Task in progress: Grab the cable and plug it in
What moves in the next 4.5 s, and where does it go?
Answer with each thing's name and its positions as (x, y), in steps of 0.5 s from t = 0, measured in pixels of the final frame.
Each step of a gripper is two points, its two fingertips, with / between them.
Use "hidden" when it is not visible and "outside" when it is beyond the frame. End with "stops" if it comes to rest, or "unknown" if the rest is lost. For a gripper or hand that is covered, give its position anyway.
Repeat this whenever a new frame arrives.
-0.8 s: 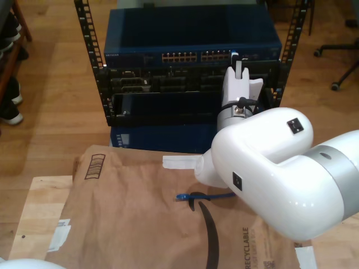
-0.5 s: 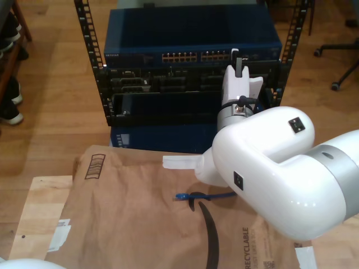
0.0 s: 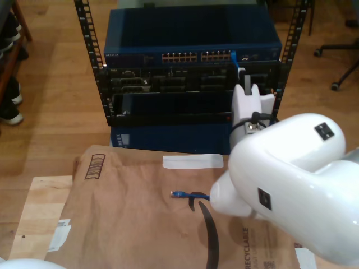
robot's right gripper: (242, 75)/(241, 87) (264, 89)/(266, 106) (339, 95)/(350, 123) outside outside outside outside outside stops

